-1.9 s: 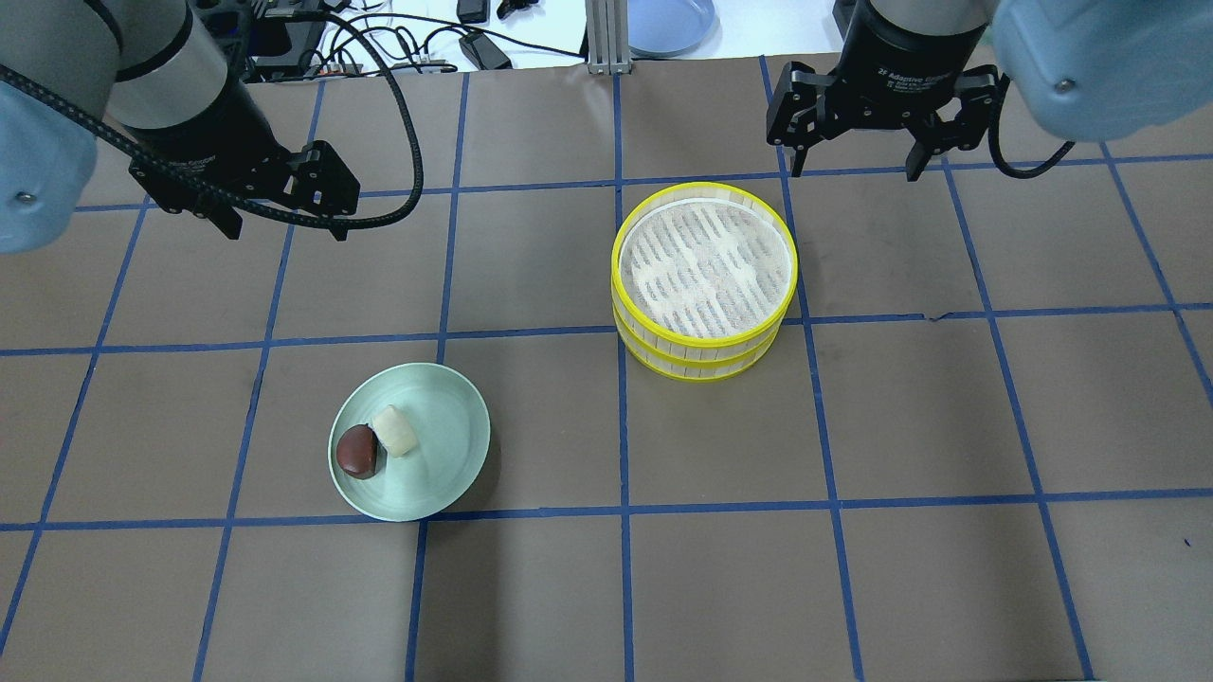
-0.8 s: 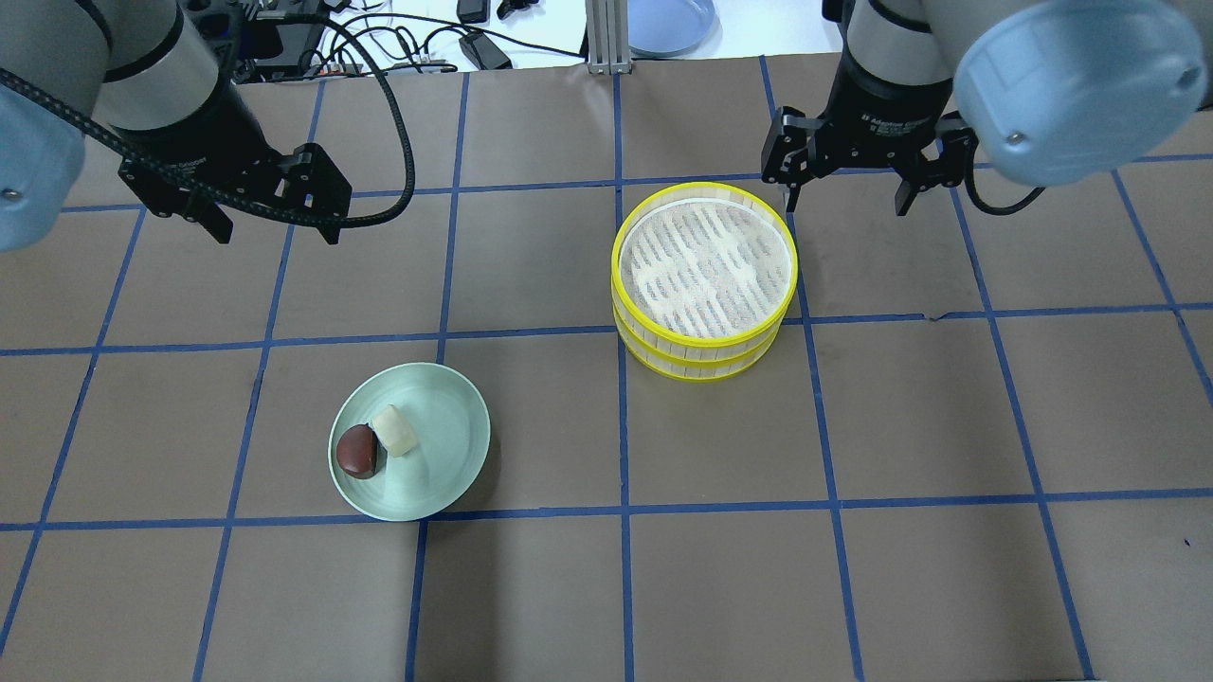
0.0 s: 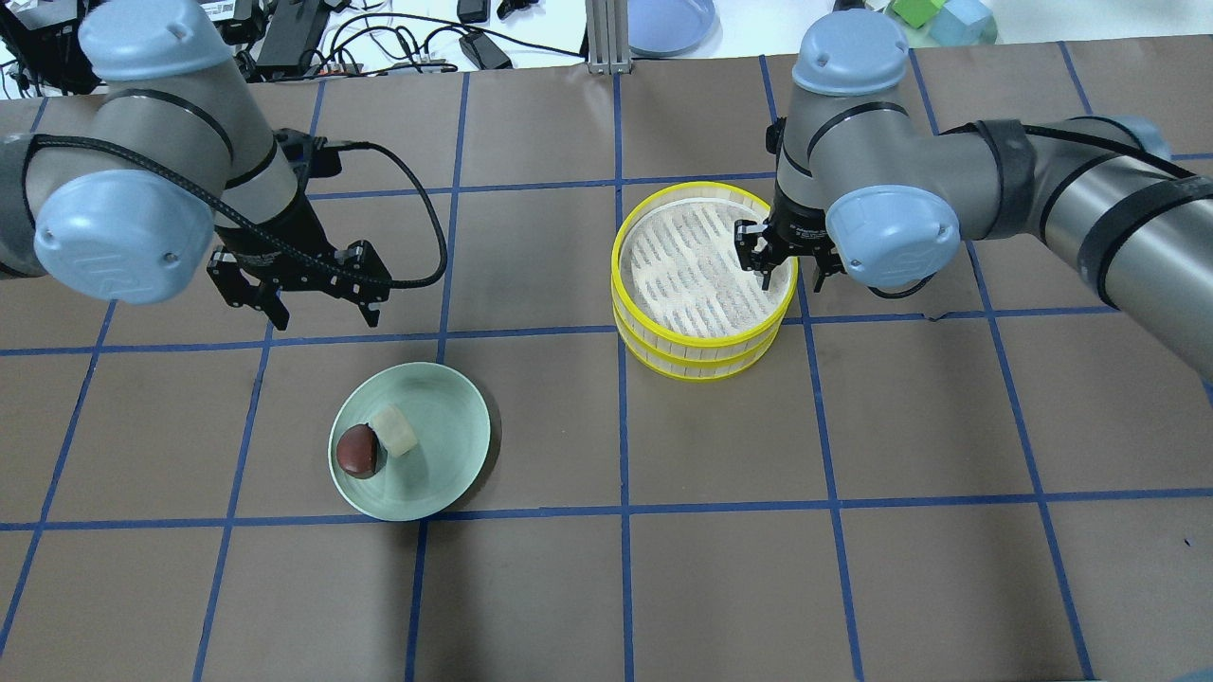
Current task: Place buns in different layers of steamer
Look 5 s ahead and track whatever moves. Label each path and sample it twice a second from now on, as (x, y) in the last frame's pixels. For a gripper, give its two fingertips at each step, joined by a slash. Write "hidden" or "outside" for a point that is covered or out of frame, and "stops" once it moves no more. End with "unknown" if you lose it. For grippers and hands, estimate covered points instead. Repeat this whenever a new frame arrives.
upper yellow steamer layer: (703, 271) (698, 287) (719, 250) (792, 251) (839, 252) (842, 254) (880, 270) (937, 282) (950, 291) (949, 297) (945, 299)
white bun: (394, 430) (394, 430) (394, 430) (398, 432) (397, 418) (390, 379) (412, 313) (507, 269) (599, 255) (663, 253) (660, 268)
robot's left gripper: (289, 325)/(372, 321) (335, 388)/(411, 378) (355, 408)/(426, 398) (362, 419)/(428, 409) (392, 413)/(401, 411) (388, 371)/(388, 371) (405, 296)/(406, 296) (498, 248)/(498, 248) (601, 230)/(601, 230) (658, 241)/(659, 240) (643, 246)/(680, 217)
robot's right gripper: (765, 281)/(816, 284) (785, 285)/(793, 285) (813, 249)/(819, 250) (914, 244)/(921, 244) (932, 254)/(939, 255) (936, 251)/(943, 252) (984, 267)/(992, 268) (1052, 270)/(1060, 270) (1053, 271)/(1061, 270) (1048, 276)/(1055, 276) (1046, 277)/(1053, 277)

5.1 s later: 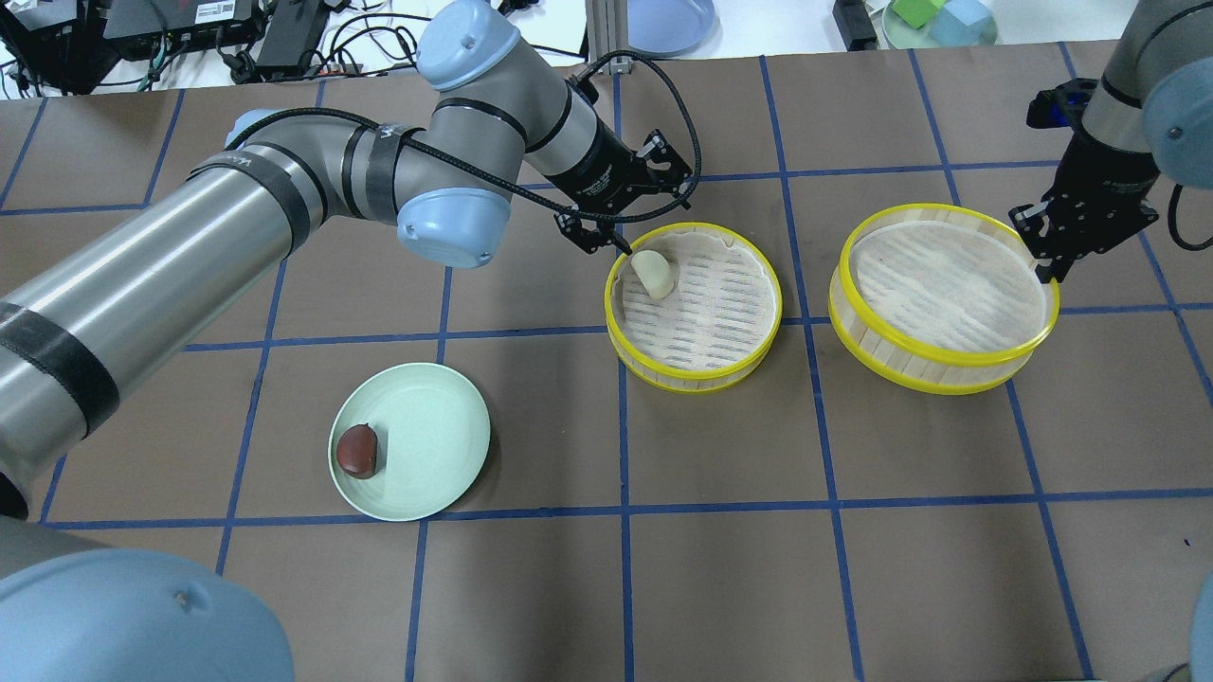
upper yellow steamer layer: (944, 299) (832, 282) (720, 279) (712, 281) (705, 283) stops
brown bun: (356, 451) (356, 451) (356, 451) (356, 451) (356, 451) (356, 451) (356, 451) (361, 451) (374, 431) (393, 337) (468, 250)
robot's left gripper: (632, 246)/(681, 206) (523, 241)/(591, 211) (404, 261)/(481, 254) (321, 309)/(398, 308) (306, 363)/(382, 360) (316, 424)/(389, 425) (329, 439)/(397, 440) (345, 445)/(392, 446) (369, 435)/(376, 435) (381, 331)/(388, 330) (457, 237)/(462, 236)
robot's right gripper: (1042, 276)/(1049, 276) (923, 262)/(930, 261) (813, 272)/(820, 272) (794, 264)/(800, 265) (790, 286)/(796, 287) (791, 291)/(798, 292) (788, 290)/(836, 290) (774, 281)/(852, 281) (785, 222)/(878, 225) (794, 206)/(903, 213) (803, 228)/(912, 237)

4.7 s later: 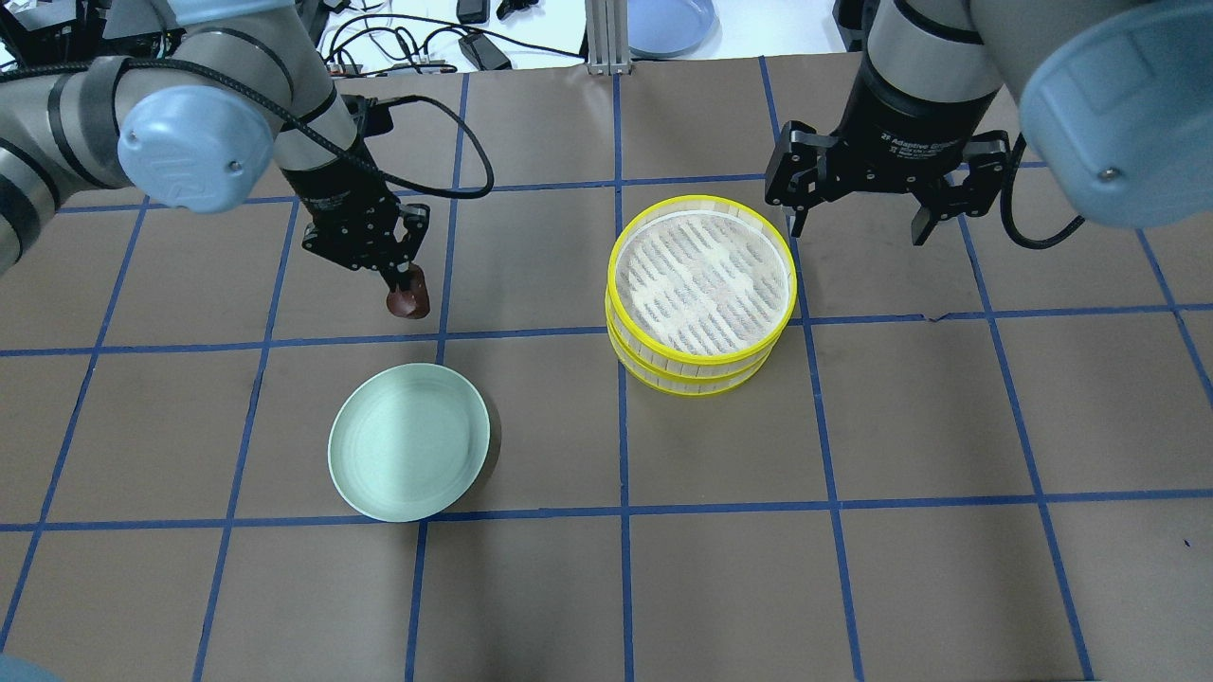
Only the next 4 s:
brown bun: (407, 292) (517, 217) (595, 208) (654, 221) (675, 242) (694, 226) stops
robot's left gripper: (401, 285)/(408, 284) (508, 209)/(513, 206) (595, 177)/(599, 173) (647, 222)/(652, 218) (622, 254)/(657, 227) (519, 246)/(590, 218) (361, 212)/(447, 212) (275, 215)/(377, 218) (291, 241)/(393, 238)

